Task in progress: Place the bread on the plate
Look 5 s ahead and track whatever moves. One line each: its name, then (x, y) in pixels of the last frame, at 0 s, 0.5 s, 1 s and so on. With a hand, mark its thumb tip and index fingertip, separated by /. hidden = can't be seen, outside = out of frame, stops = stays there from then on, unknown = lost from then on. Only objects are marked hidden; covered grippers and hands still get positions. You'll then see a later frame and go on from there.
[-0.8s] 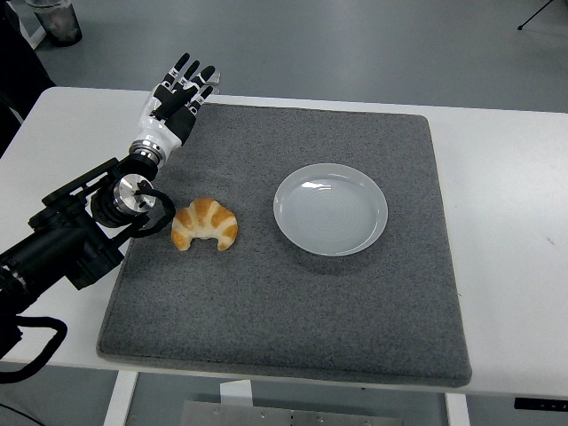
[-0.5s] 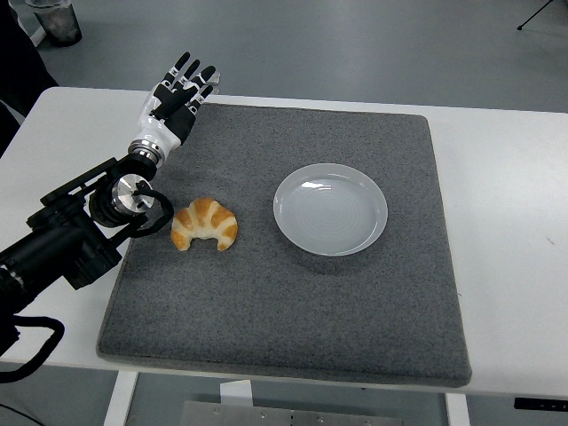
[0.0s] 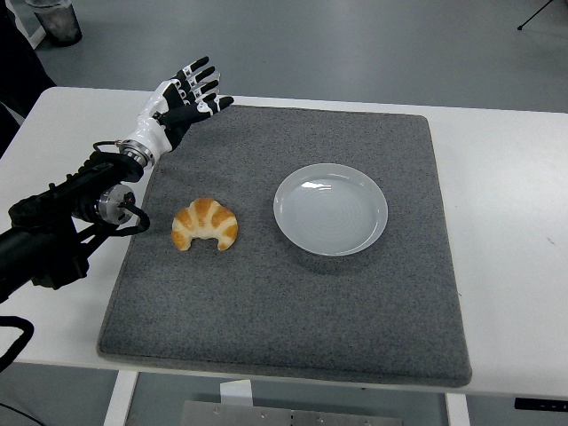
croissant: (204, 223) (204, 223) (204, 223) (204, 223) (204, 223) (204, 223) (204, 223) (202, 225) (200, 220) (208, 162) (251, 95)
left robot hand: (233, 100)/(208, 59) (224, 158)/(232, 94) (208, 190)/(231, 129) (195, 220)/(232, 162) (198, 240)/(239, 186) (195, 250)/(239, 198) (197, 250)/(239, 206) (203, 241)/(234, 218) (204, 229)/(231, 212) (213, 173)/(241, 154) (256, 107)/(288, 86)

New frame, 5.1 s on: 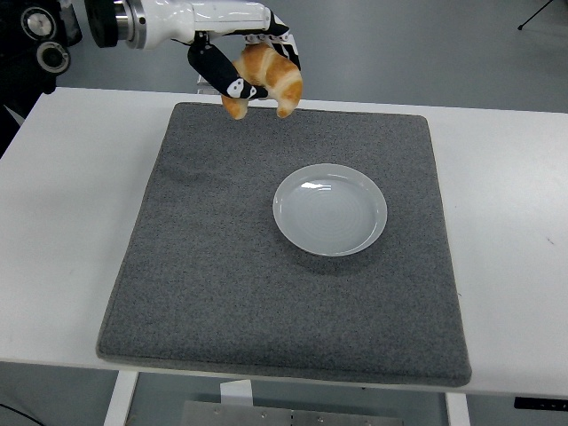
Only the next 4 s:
croissant: (263, 80) (334, 134) (323, 192) (319, 211) (313, 208) (316, 204) stops
left robot hand: (267, 93)/(300, 71) (337, 147)/(370, 128) (327, 202)/(355, 187) (321, 220)/(349, 208) (316, 218)/(344, 205) (304, 229)/(359, 181) (335, 102)/(345, 50) (284, 27)/(270, 1) (203, 16)/(189, 5)

